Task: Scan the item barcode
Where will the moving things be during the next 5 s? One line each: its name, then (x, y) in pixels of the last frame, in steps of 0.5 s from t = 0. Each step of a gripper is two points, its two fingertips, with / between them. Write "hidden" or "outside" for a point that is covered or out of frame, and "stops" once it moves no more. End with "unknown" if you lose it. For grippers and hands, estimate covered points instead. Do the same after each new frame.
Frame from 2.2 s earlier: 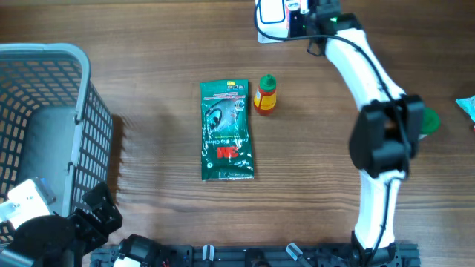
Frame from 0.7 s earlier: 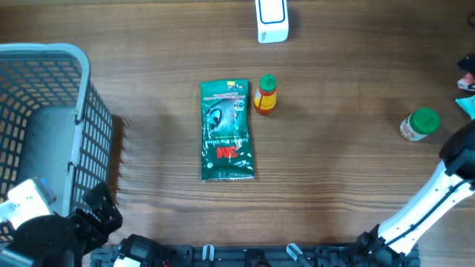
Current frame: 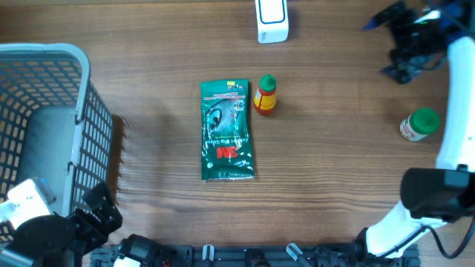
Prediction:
red sauce bottle with green cap: (266, 96) (266, 96) (266, 98) (269, 101) (287, 104) (301, 115) (310, 128) (309, 121) (308, 117) stops
robot's right gripper: (354, 33)/(372, 72) (268, 61)/(292, 92) (255, 74)/(274, 97) (259, 92)/(270, 102) (286, 95)/(299, 101) (305, 126)/(321, 131) (305, 122)/(319, 129) (298, 113)/(318, 125) (320, 69)/(344, 99) (309, 105)/(327, 134) (294, 109)/(309, 139)

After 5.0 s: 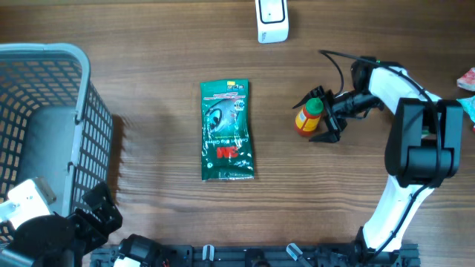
red sauce bottle with green cap: (309, 116) (310, 115) (312, 114) (324, 84) (293, 32) (275, 23) (394, 35) (430, 64) (438, 95) hidden hidden
small jar with green lid: (419, 124) (419, 124) (419, 124) (419, 124) (419, 124) (419, 124) (419, 124) (419, 124) (419, 124) (418, 124) (376, 111)
robot's right gripper: (294, 109)/(309, 139) (292, 118)/(300, 135) (290, 109)/(292, 128) (318, 68)/(330, 84) outside/(302, 11) outside/(288, 6) (422, 13)/(429, 31) outside (439, 66)/(458, 102) (404, 108)/(425, 135) (409, 115)/(424, 131)

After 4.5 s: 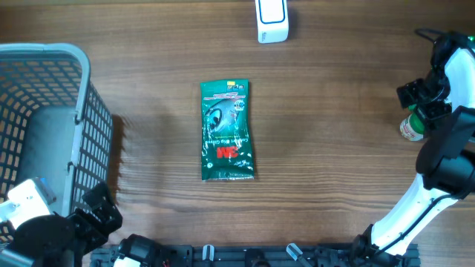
small jar with green lid: (418, 124) (373, 110) (327, 101) (312, 101) (312, 102) (310, 107) (308, 114) (306, 89) (293, 36) (281, 12) (325, 35)
robot's right gripper: (405, 109)/(426, 136) (407, 113)/(423, 130) (303, 104)/(327, 104) (302, 95)/(338, 99) (307, 83)/(319, 113) (308, 96)/(315, 117) (294, 117)/(311, 124) (292, 97)/(309, 99) (280, 14)/(301, 6) outside outside

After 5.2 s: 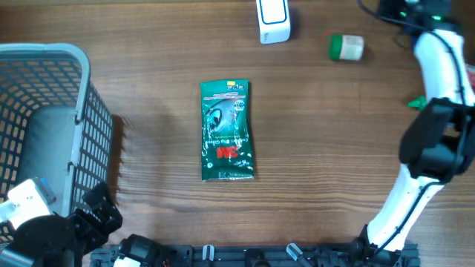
red sauce bottle with green cap: (450, 99) (450, 99) (450, 99) (450, 99) (450, 99) (450, 99) hidden (472, 165) stops
small jar with green lid: (347, 47) (353, 48) hidden (349, 53) (352, 54) (358, 57) (422, 83) hidden (462, 90) (463, 96) (464, 99)
green 3M gloves pack: (226, 130) (226, 130) (226, 130) (226, 130) (226, 130) (226, 130) (226, 130) (226, 130) (226, 130) (228, 131) (247, 139)
robot's right gripper: (380, 2)/(407, 10) (344, 24)/(374, 37) (331, 48)/(352, 65) (337, 59)/(363, 77) (343, 36)/(377, 43) (352, 51)/(368, 54) (415, 68)/(434, 77) (426, 26)/(454, 50) (237, 116)/(267, 111) (238, 126)/(246, 126) (262, 138)/(262, 138)

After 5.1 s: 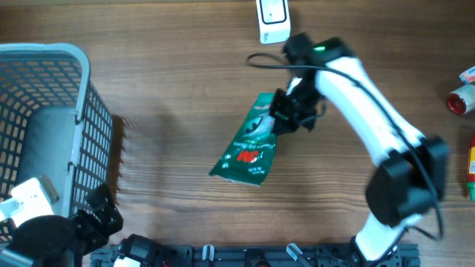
green 3M gloves pack: (252, 141) (241, 143) (241, 143) (249, 139) (256, 130) (238, 108) (233, 105) (256, 95) (286, 83) (291, 86) (269, 58)
robot's left gripper: (57, 211)/(107, 187) (65, 190)/(111, 166) (168, 159)/(191, 134) (220, 155)/(234, 127) (246, 135)/(246, 134) (211, 113)/(211, 113) (213, 113)/(213, 113) (214, 118)/(212, 104) (211, 127)/(215, 104) (167, 148)/(183, 118) (156, 148)/(173, 116)
robot's right gripper: (274, 133)/(274, 133) (264, 139)/(265, 140) (266, 138)/(266, 139) (273, 134)/(274, 135) (268, 97)/(297, 122) (283, 80)/(302, 61) (260, 123)/(258, 85) (243, 118)/(243, 117) (286, 86)/(286, 87) (289, 98)/(289, 98) (281, 74)/(281, 74)

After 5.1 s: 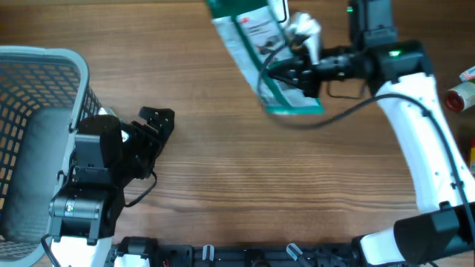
green 3M gloves pack: (263, 50) hidden (234, 3) hidden (420, 55) stops
robot's left gripper: (155, 144)/(170, 113) (146, 136)/(162, 104) (136, 132)/(152, 99) (138, 129)/(155, 97) (156, 115)/(183, 92) (149, 128)/(182, 105) (155, 130)/(188, 108) (155, 129)/(188, 108) (155, 129)/(188, 108) (155, 129)/(188, 108) (135, 108)/(168, 86)
robot's right gripper: (266, 71)/(266, 71) outside (256, 7)/(256, 7) (405, 31)/(406, 31) (408, 41)/(447, 44) outside (397, 130)/(450, 135) (375, 130)/(432, 119) (339, 137)/(380, 127) (336, 140)/(374, 133) (336, 140)/(374, 134)

